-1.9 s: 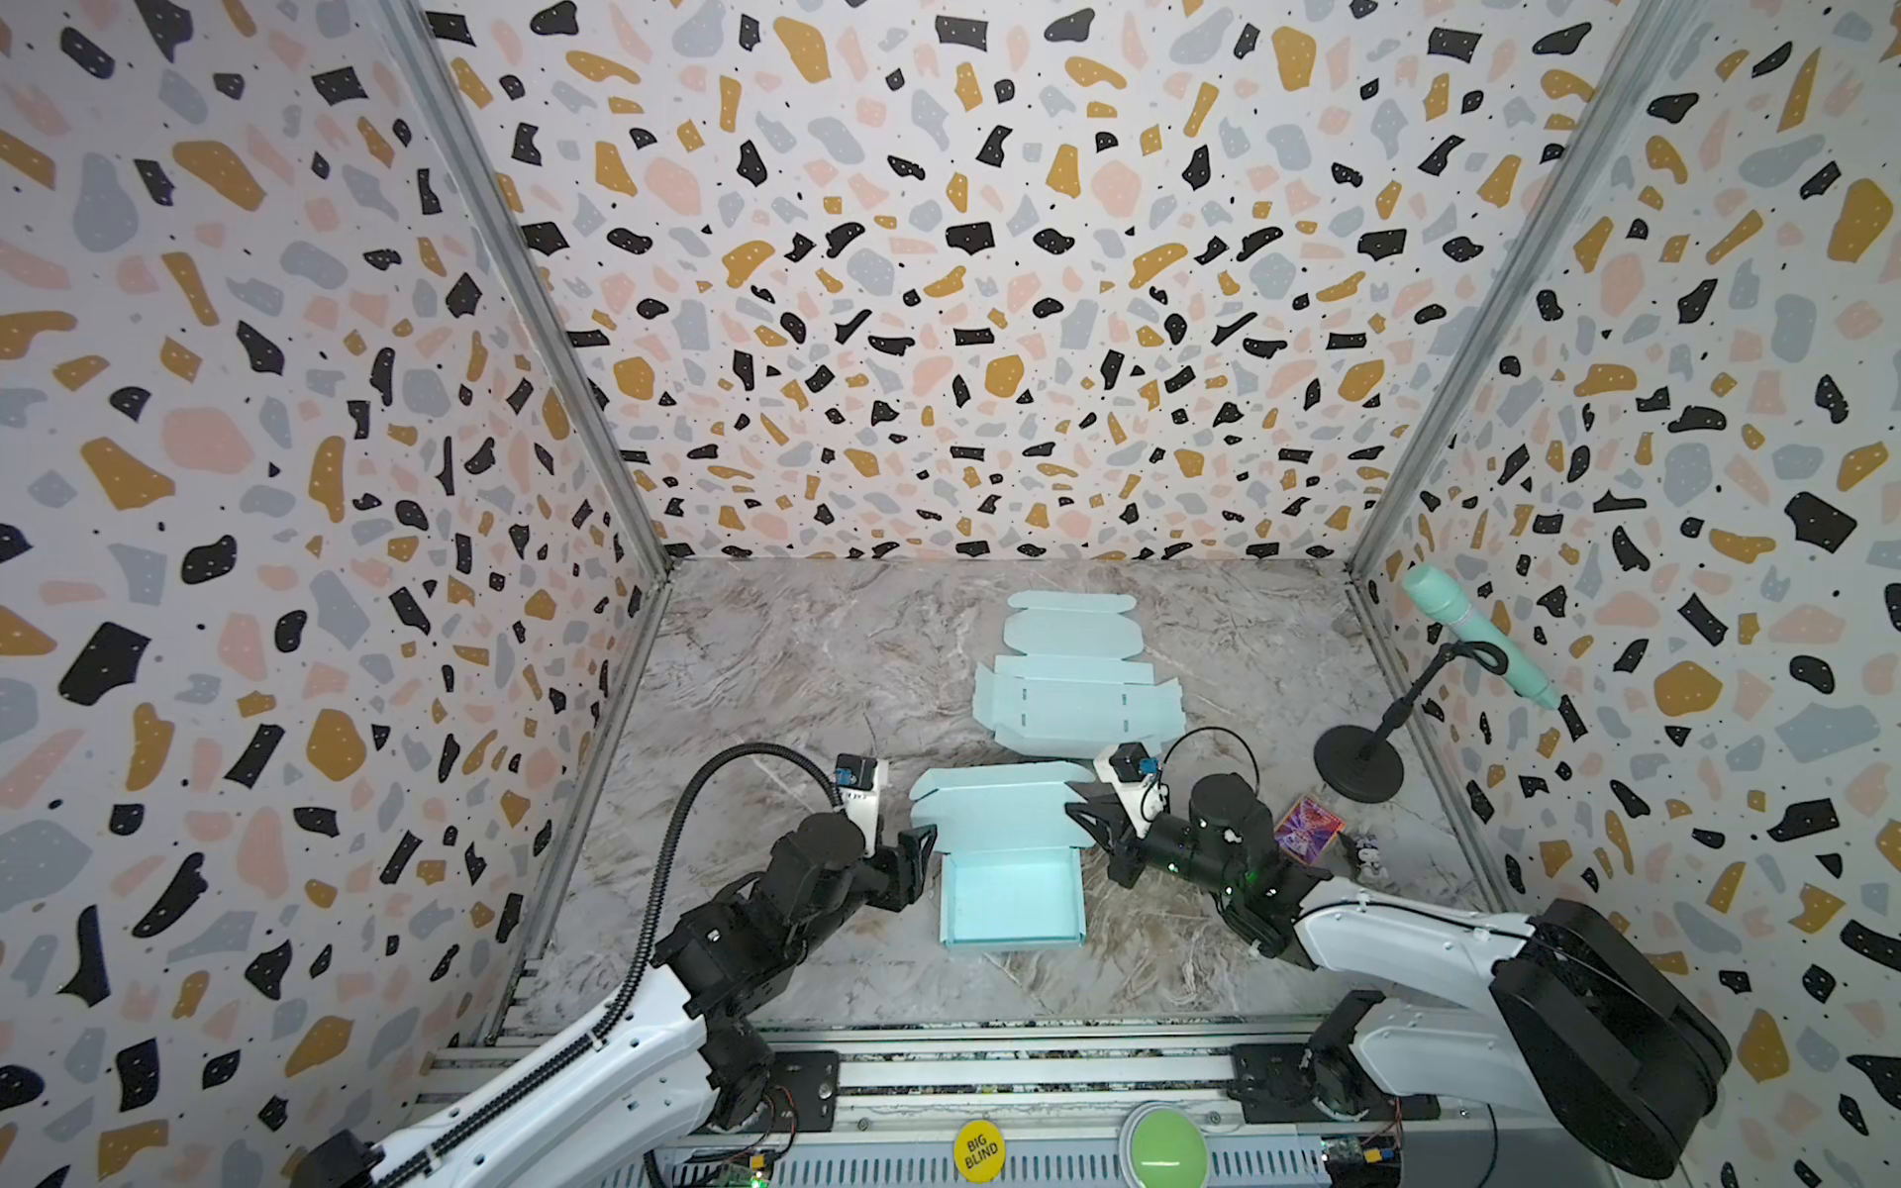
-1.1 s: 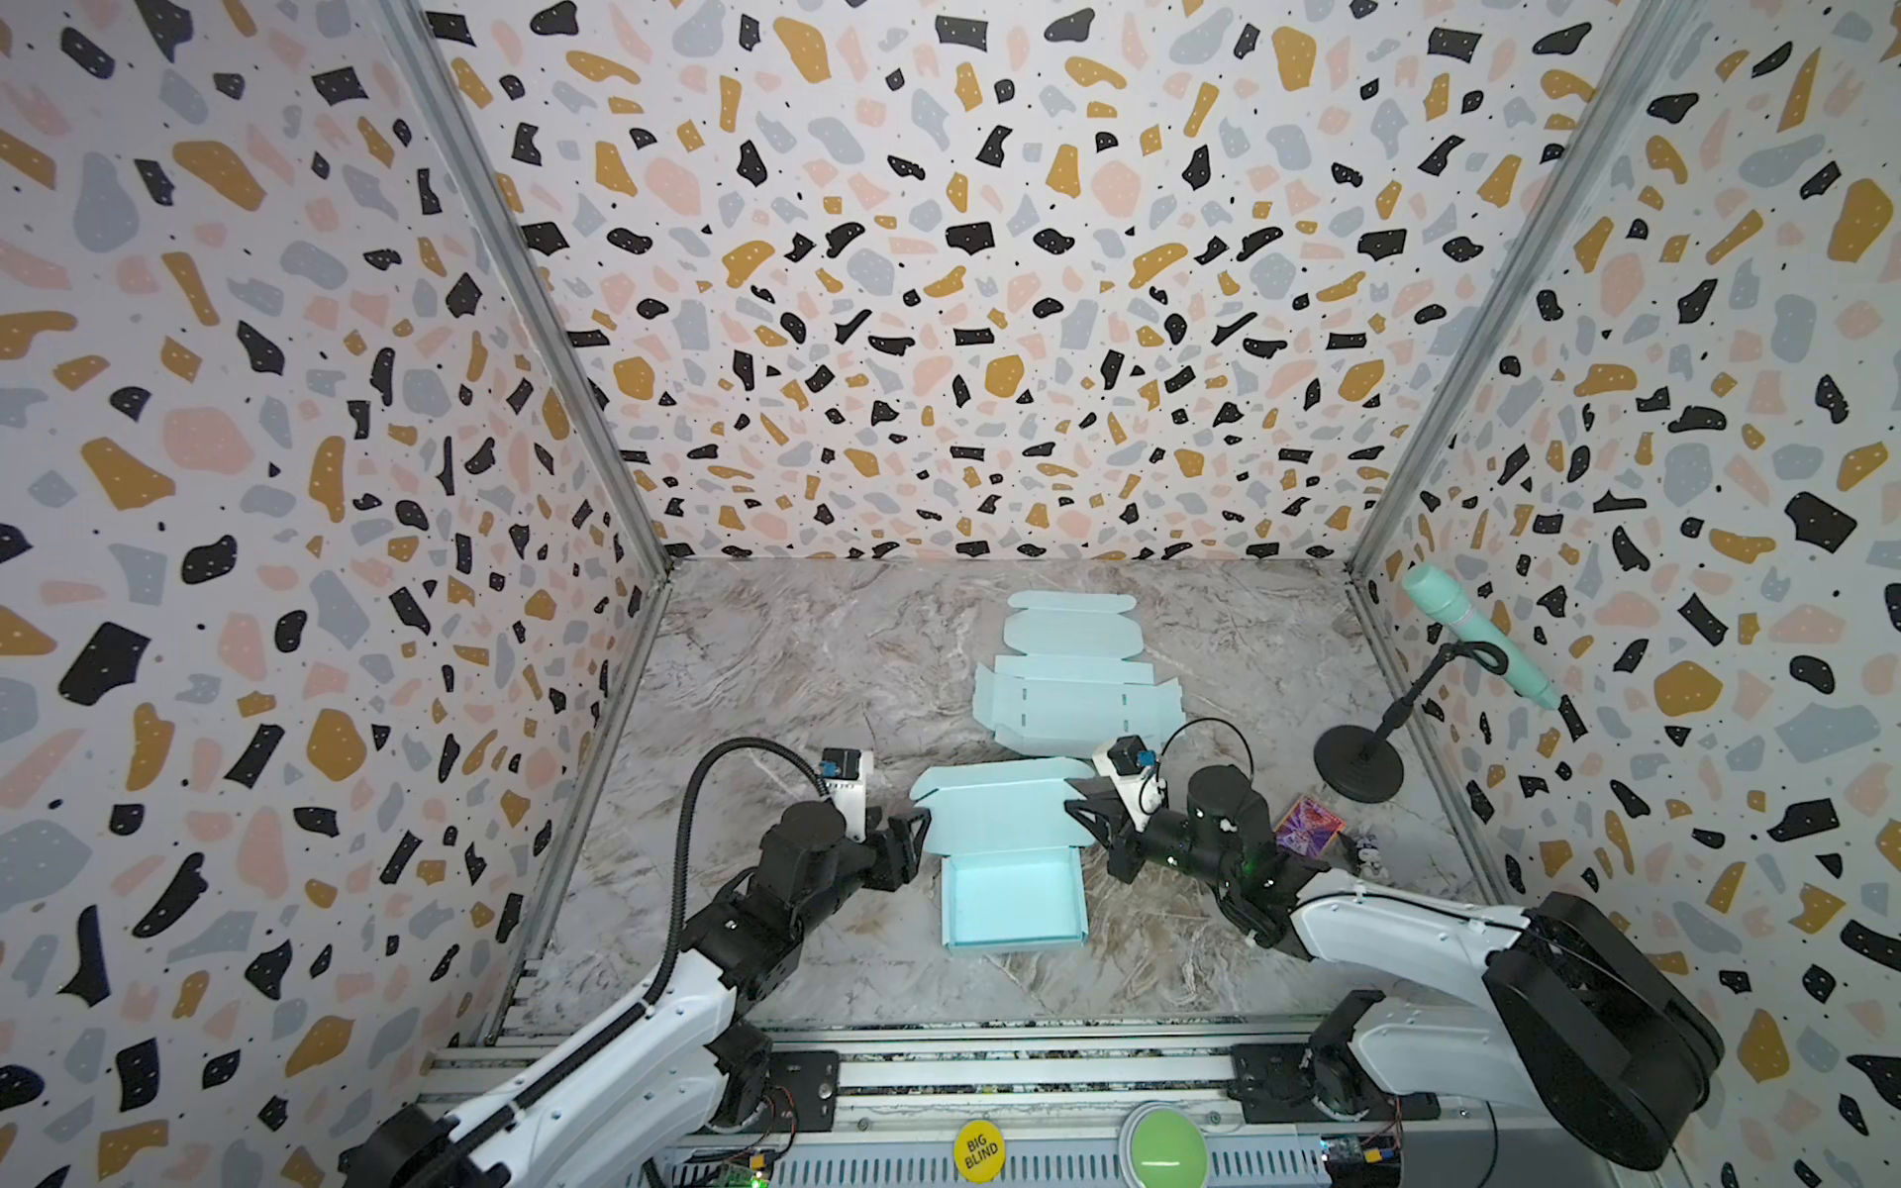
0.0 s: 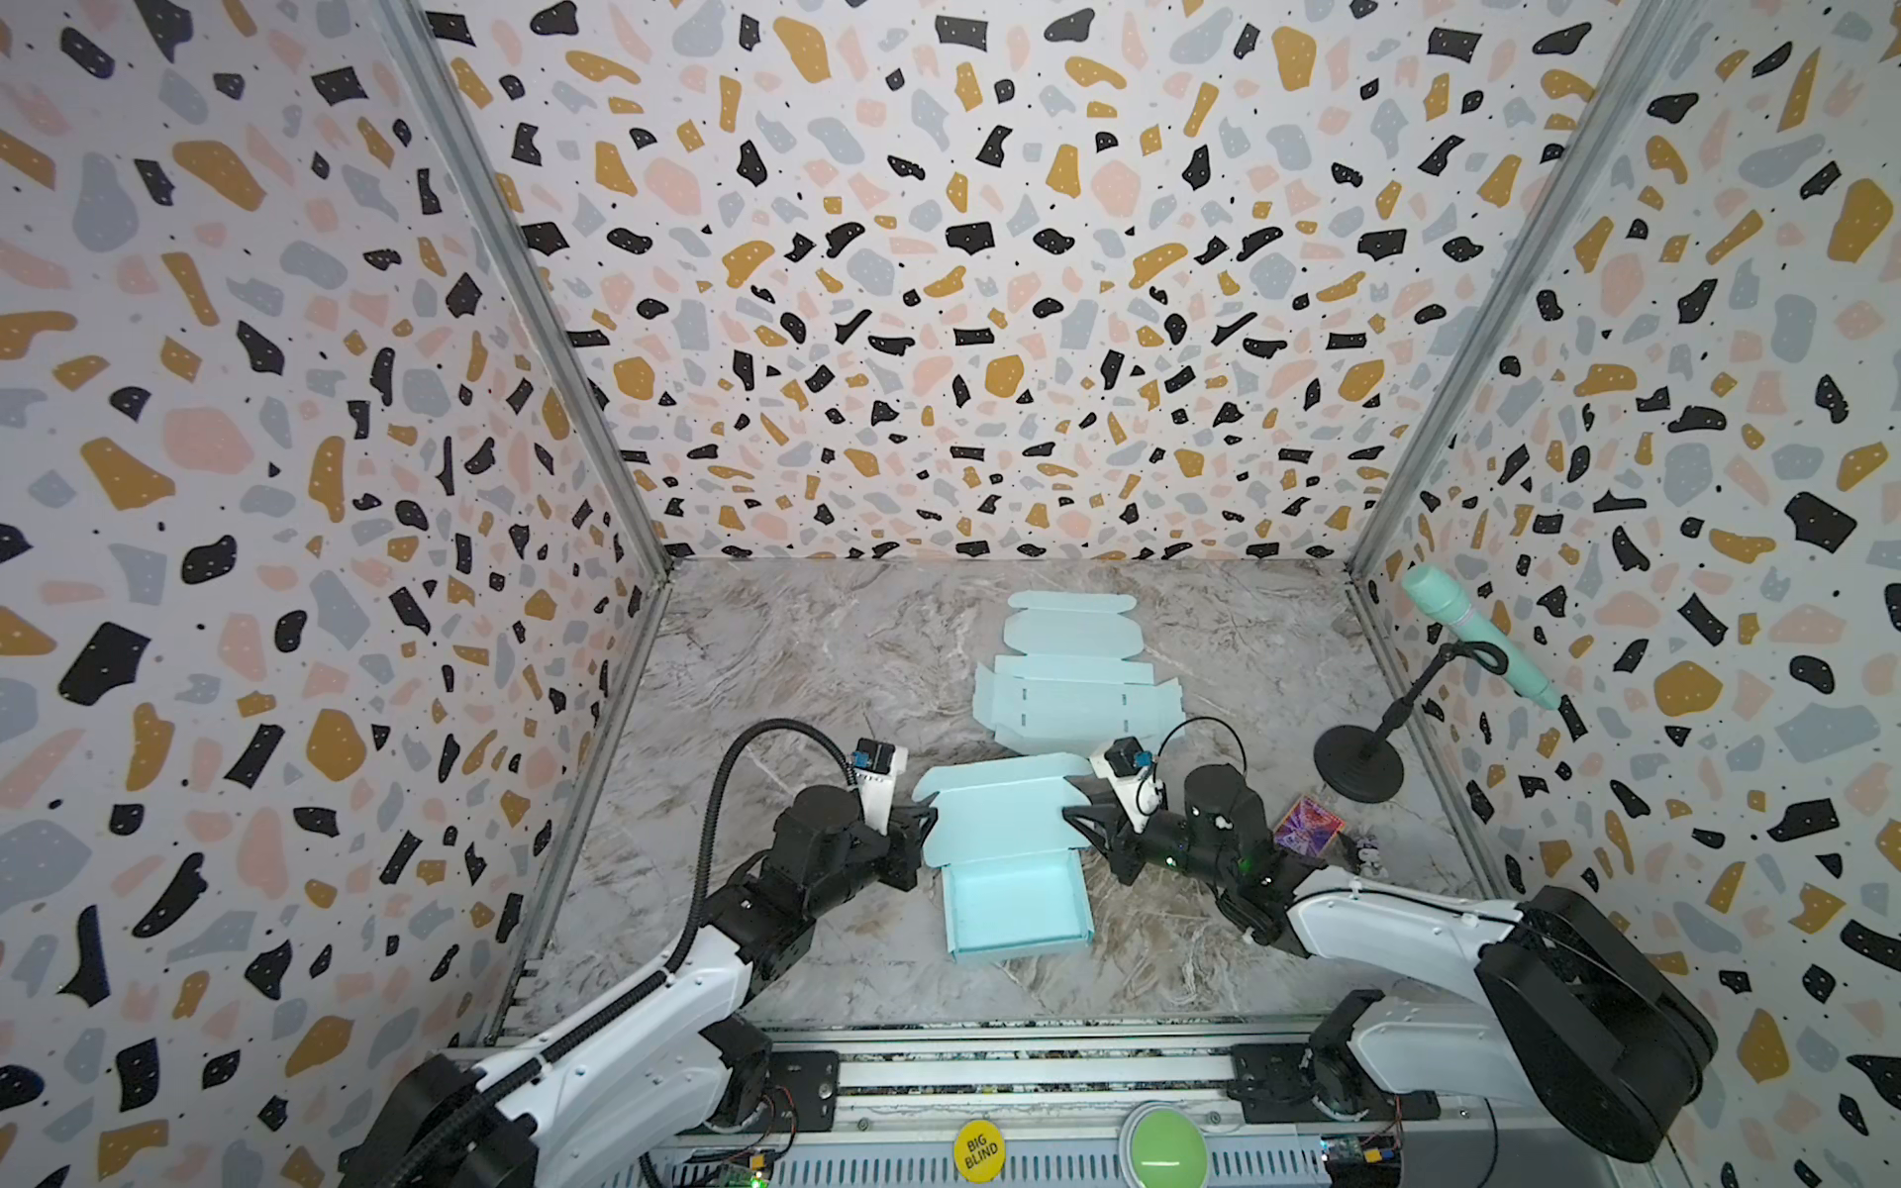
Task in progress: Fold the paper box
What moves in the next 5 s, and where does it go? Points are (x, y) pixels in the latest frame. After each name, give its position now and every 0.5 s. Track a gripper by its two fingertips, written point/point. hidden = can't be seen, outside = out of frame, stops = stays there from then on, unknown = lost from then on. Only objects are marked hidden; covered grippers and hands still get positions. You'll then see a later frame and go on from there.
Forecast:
mint green paper box: (1010, 852) (1007, 851) (1000, 844) (991, 831) (985, 823) (980, 827) (977, 846) (979, 861) (990, 854) (1004, 857) (1019, 854)
robot's left gripper: (930, 812)/(934, 813) (933, 814)/(936, 815) (930, 805)/(931, 806) (931, 794)/(932, 794) (927, 786)/(928, 786) (923, 795)/(927, 795) (902, 822)/(911, 823) (911, 842)/(920, 843) (925, 863)/(932, 864) (937, 864)/(942, 865) (952, 865)/(958, 866)
robot's right gripper: (1064, 811)/(1070, 804) (1071, 800)/(1075, 796) (1064, 805)/(1067, 801) (1052, 779)/(1056, 776) (1046, 778)/(1050, 776) (1038, 780)/(1043, 777) (1022, 830)/(1027, 826) (1025, 832)/(1030, 828) (1036, 850)/(1041, 845) (1048, 871)/(1065, 855) (1096, 870)/(1134, 843)

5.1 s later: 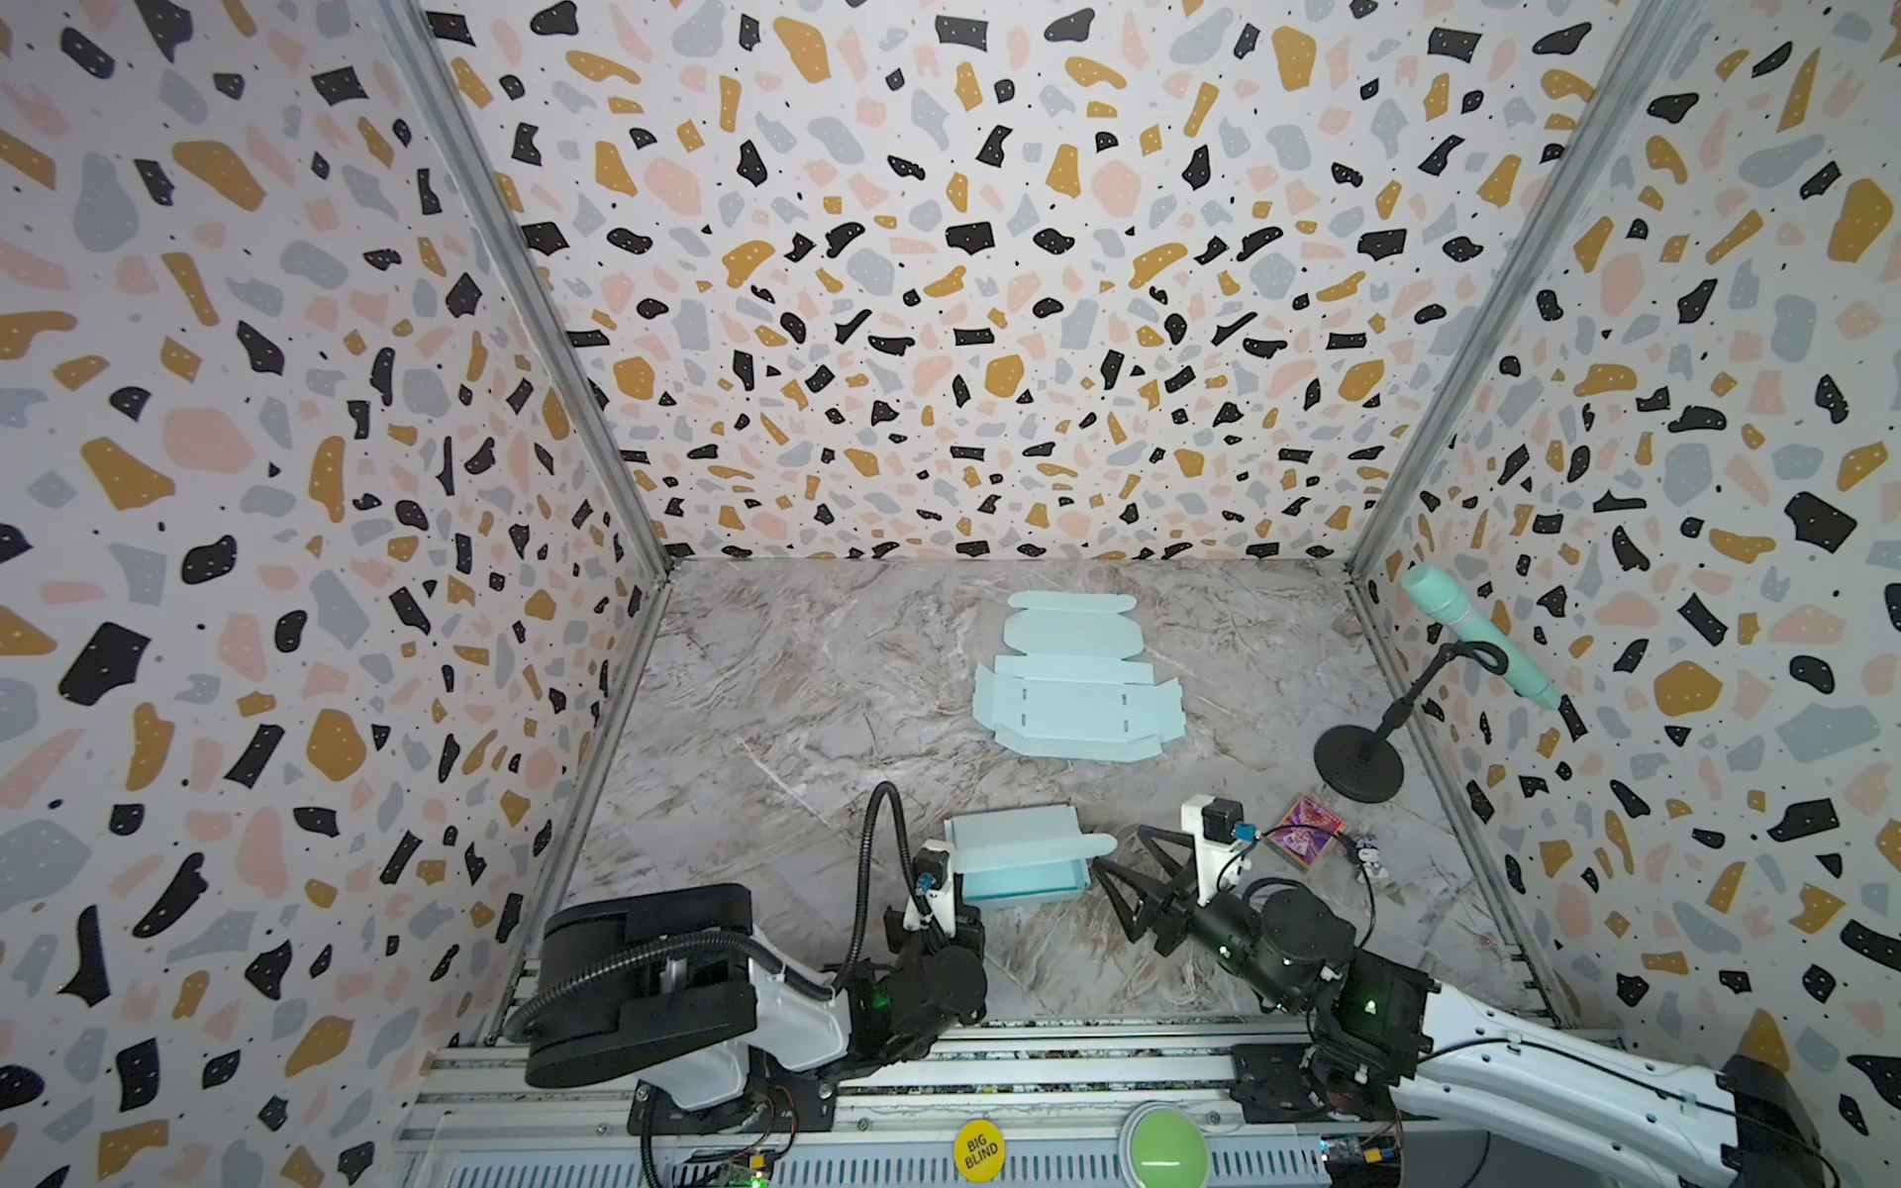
robot's left gripper: (955, 865)/(961, 866) (963, 867)/(972, 869) (962, 870)/(1024, 892) (990, 882)/(1064, 925) (930, 791)/(1003, 803) (932, 811)/(988, 816) (945, 834)/(987, 838) (948, 847)/(983, 851) stops
robot's right gripper: (1096, 859)/(1138, 833) (1078, 807)/(1122, 789) (1060, 827)/(1098, 810) (1063, 833)/(1100, 817) (1064, 836)/(1101, 819) (1060, 841)/(1096, 824) (1064, 853)/(1097, 838) (1067, 859)/(1101, 847) (1073, 865)/(1100, 856) (1072, 861)/(1103, 851) (1077, 838)/(1110, 829)

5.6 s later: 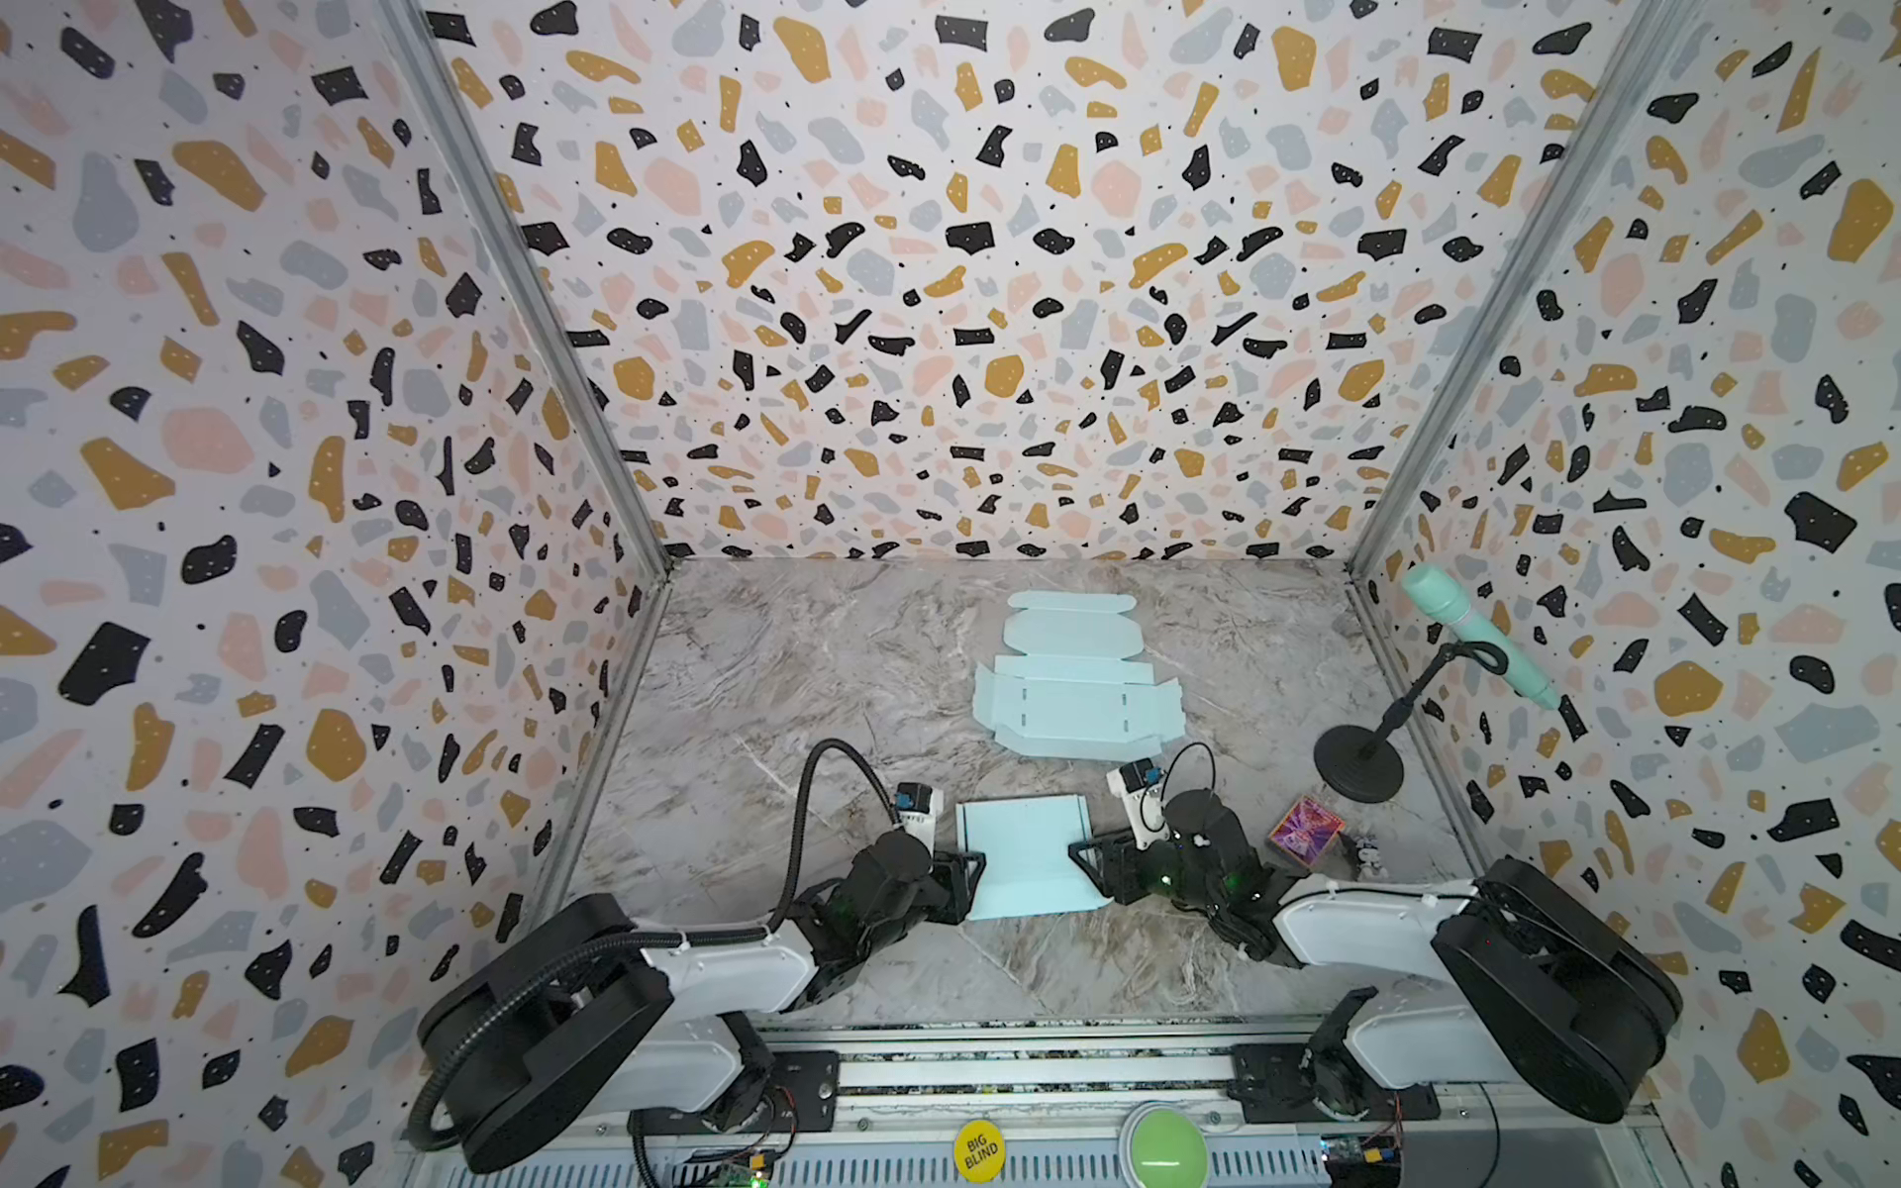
robot's left gripper: (956, 858)/(983, 861) (954, 861)/(979, 864) (935, 857)/(970, 862) (954, 896)/(985, 903) (959, 900)/(990, 906) (965, 890)/(995, 896) (906, 838)/(957, 840) (923, 845)/(994, 856) (933, 842)/(1002, 853) stops
robot's right gripper: (1068, 848)/(1091, 841) (1058, 859)/(1082, 849) (1073, 857)/(1105, 845) (1074, 884)/(1104, 871) (1064, 901)/(1093, 887) (1062, 905)/(1093, 889) (1071, 876)/(1107, 863) (1070, 878)/(1100, 868) (1073, 869)/(1101, 859) (1064, 890)/(1090, 879) (1040, 902)/(1065, 890)

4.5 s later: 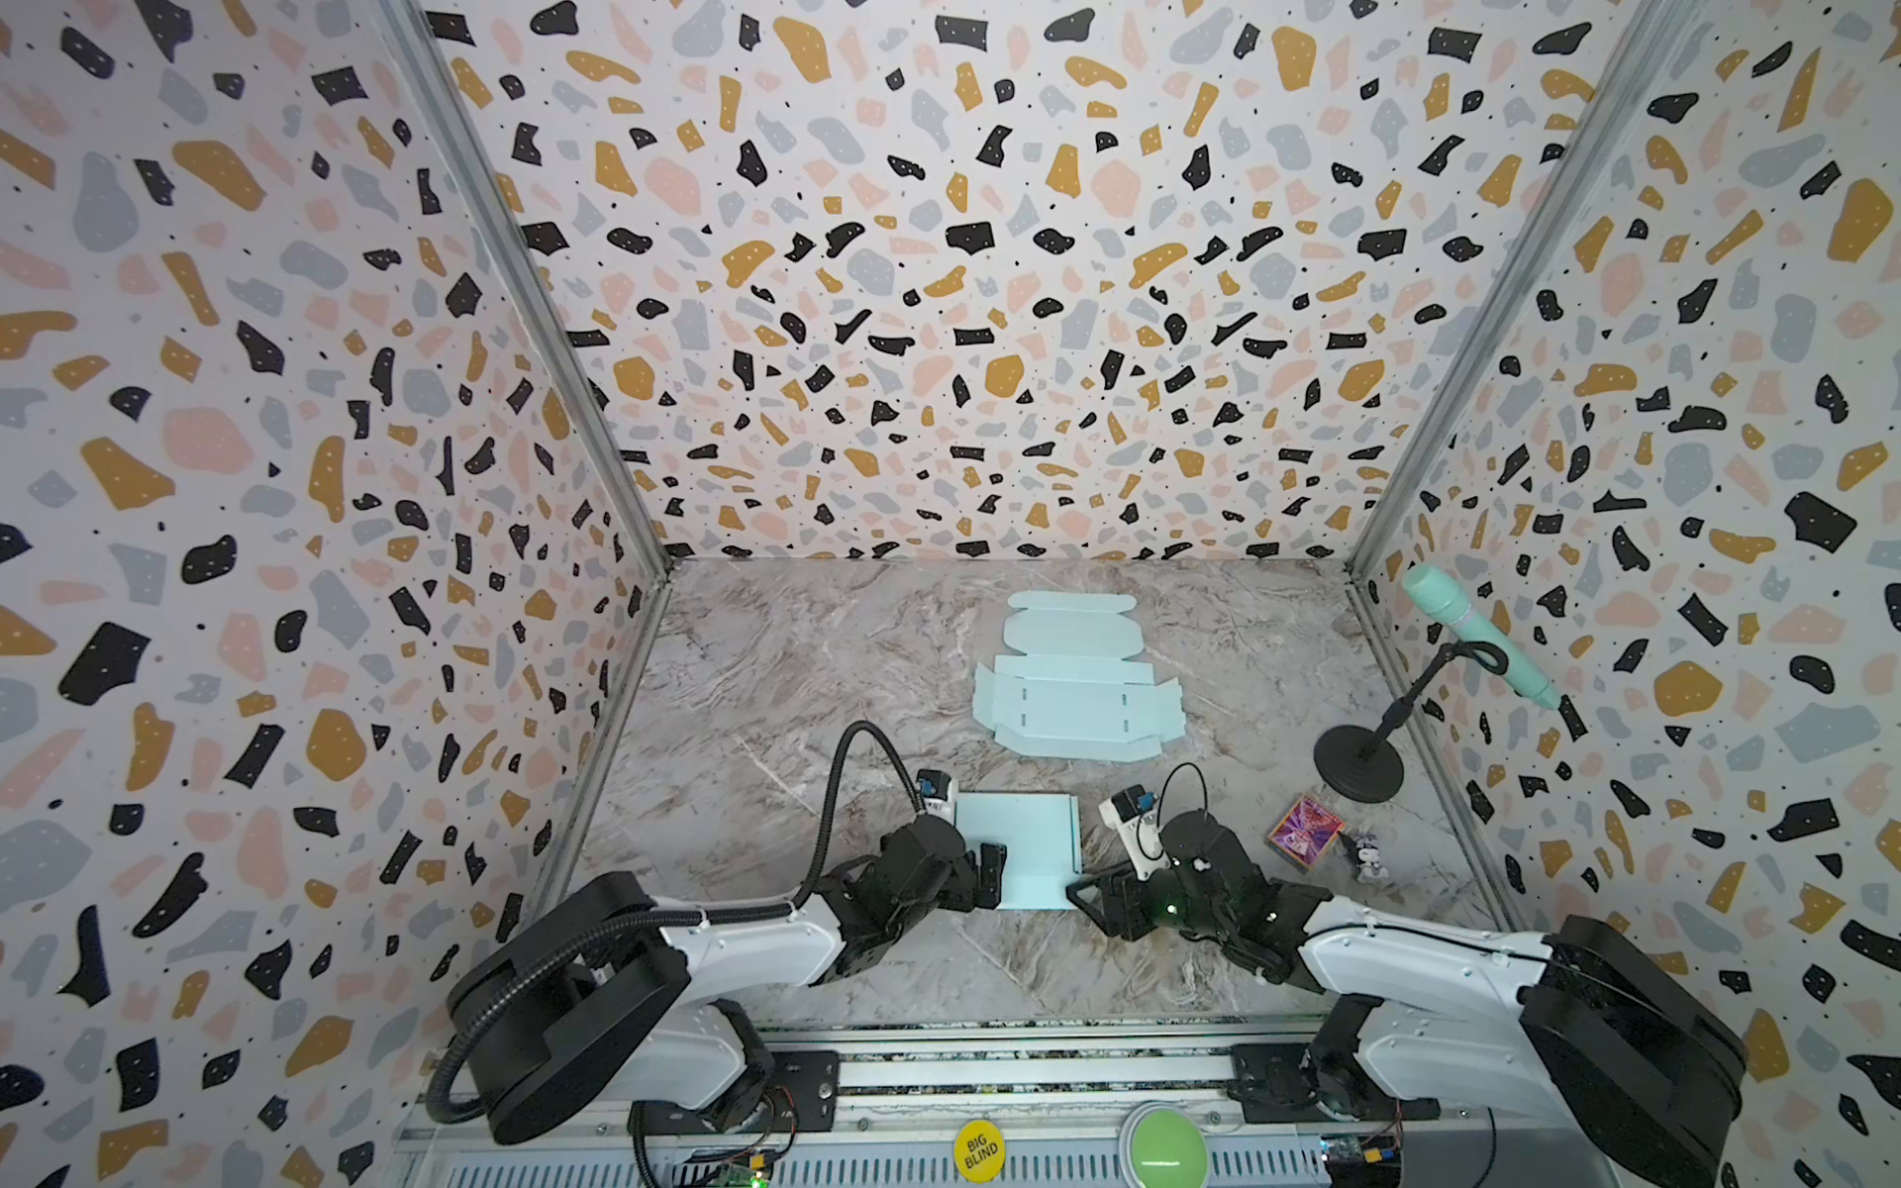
robot's left gripper: (934, 843)/(1003, 854) (943, 849)/(1011, 861) (947, 854)/(1012, 864) (935, 858)/(1002, 868) (930, 871)/(970, 877) (942, 886)/(979, 892) (929, 893)/(982, 900) (934, 895)/(975, 900) stops

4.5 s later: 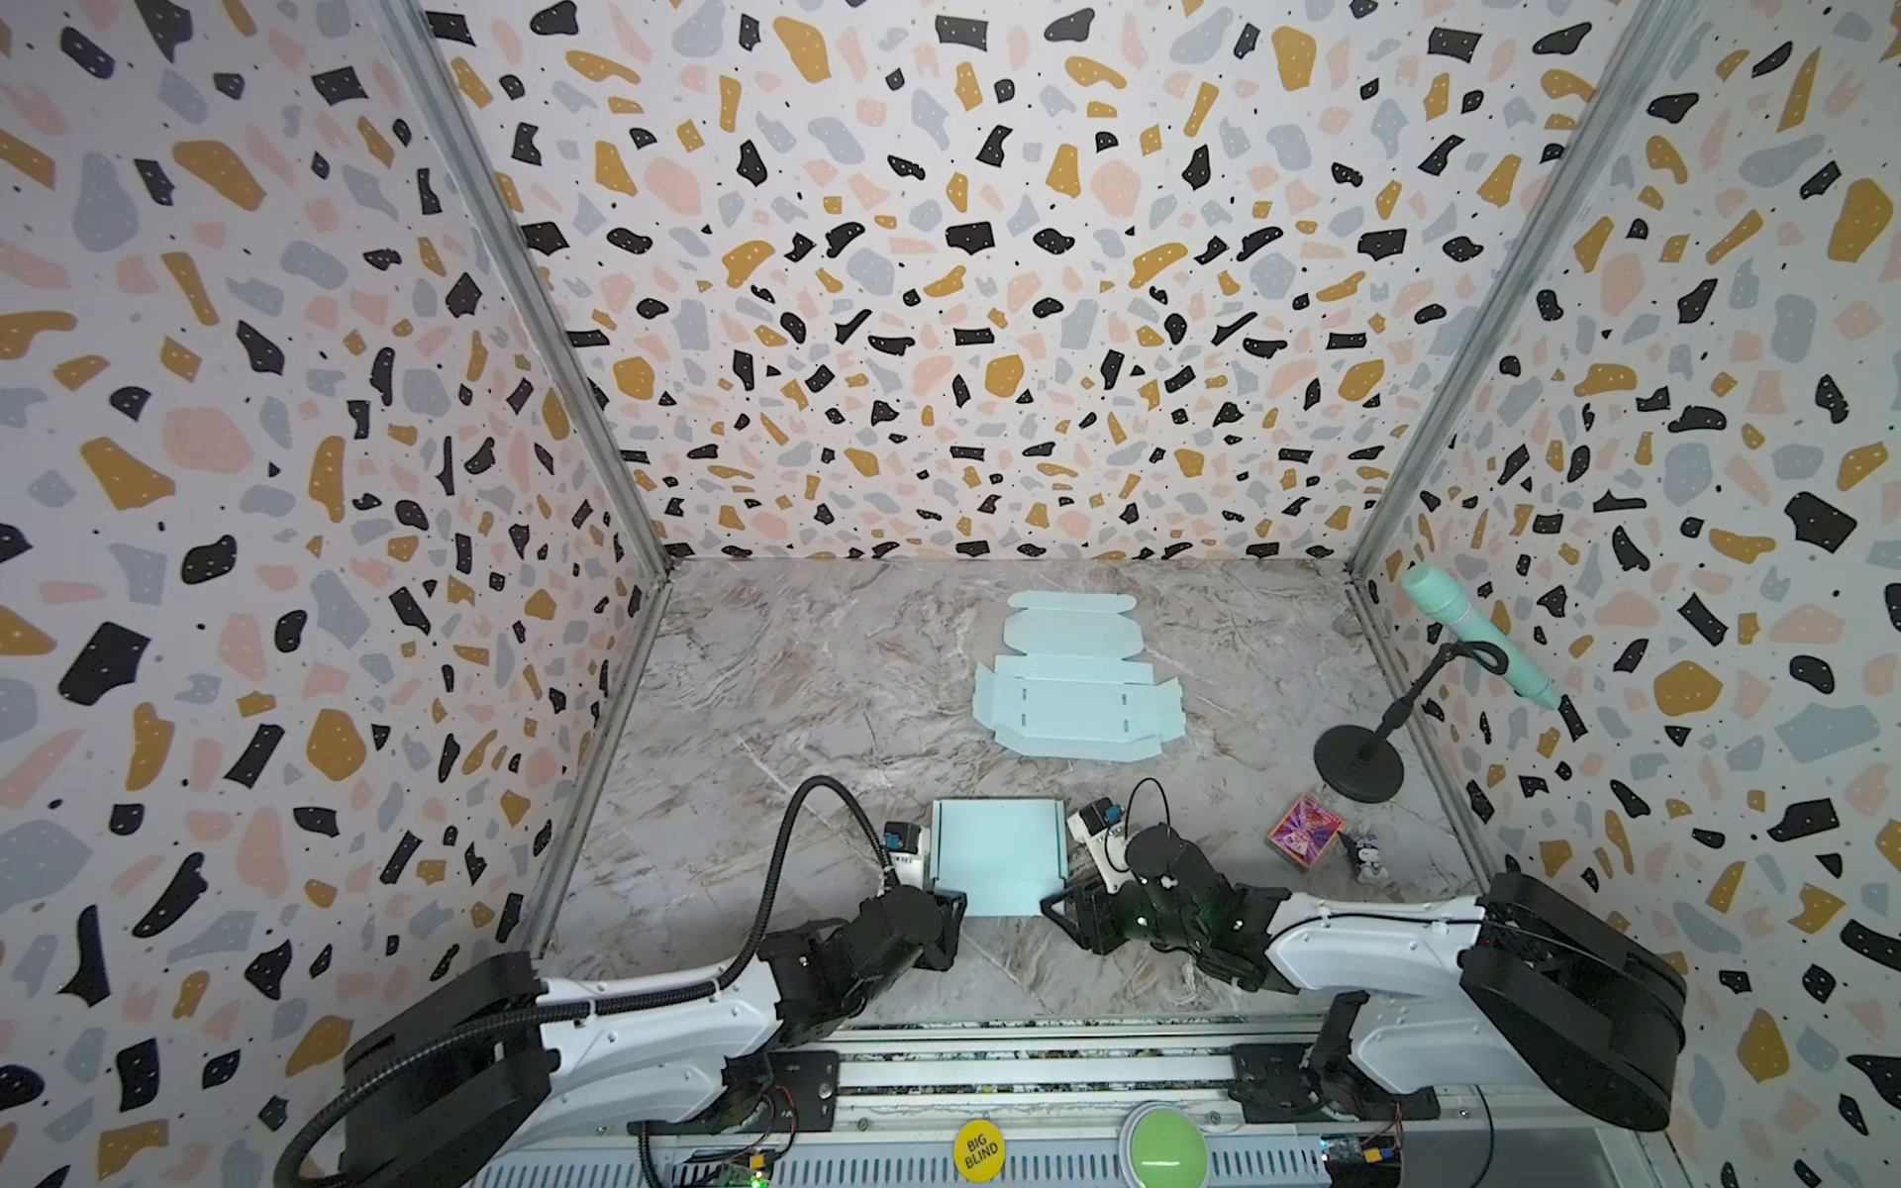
robot's right gripper: (1037, 905)/(1057, 895) (1039, 902)/(1056, 894) (1037, 903)/(1054, 895) (1033, 901)/(1052, 892) (1034, 903)/(1053, 894) (1036, 903)/(1055, 894) (1031, 905)/(1050, 895) (1032, 906)/(1050, 897) (1035, 896)/(1056, 886) (1049, 833)/(1082, 820) (1026, 798)/(1057, 787)

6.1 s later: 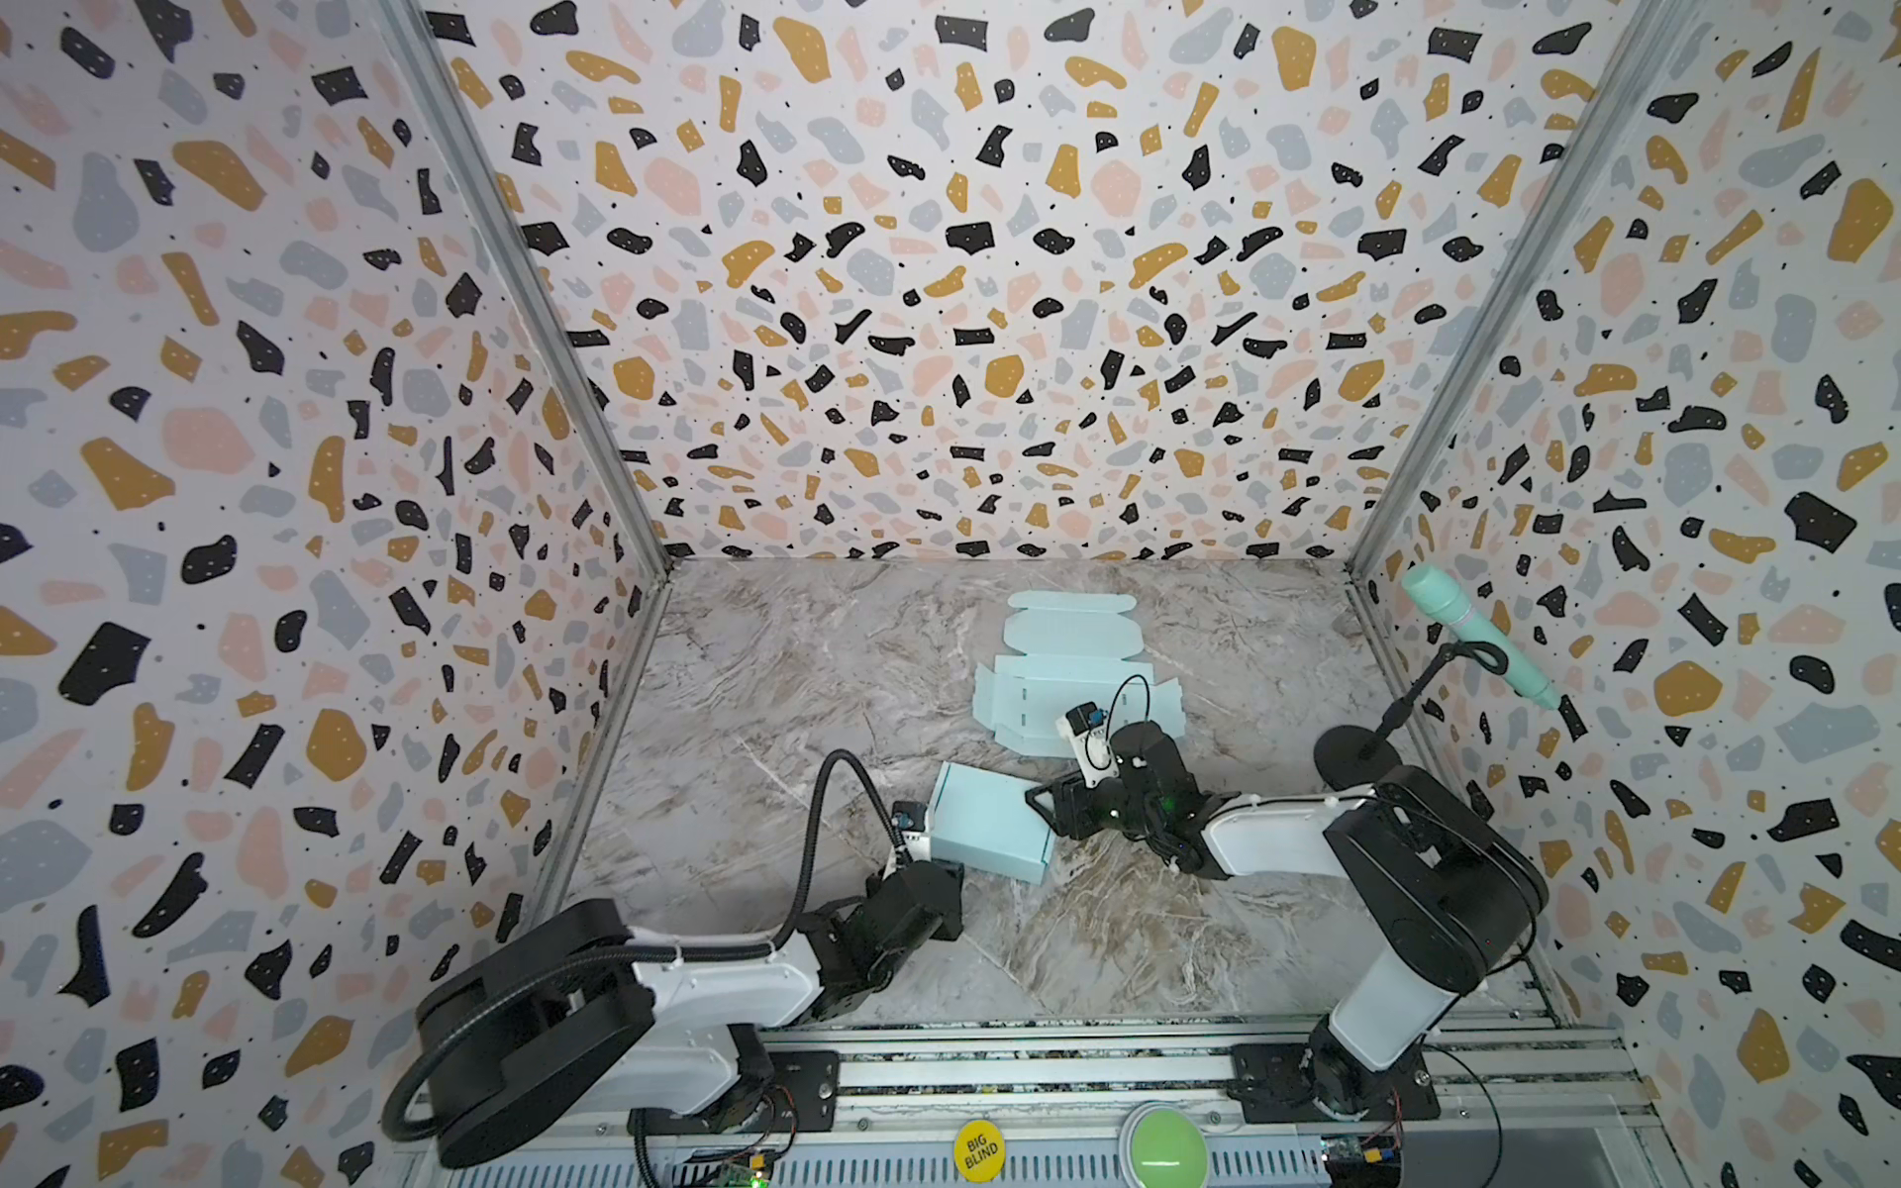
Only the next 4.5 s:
robot's left gripper: (928, 867)/(961, 869) (907, 862)/(908, 862) (917, 866)/(918, 866) (910, 852)/(911, 851) (913, 856)/(913, 856) (907, 853)/(907, 853) (915, 864)/(915, 864) (925, 851)/(925, 851) (931, 847)/(932, 847) (941, 858)/(942, 858)
robot's right gripper: (1027, 795)/(1053, 784) (1018, 755)/(1045, 742) (981, 788)/(1008, 772) (970, 787)/(993, 773) (961, 789)/(980, 775) stops

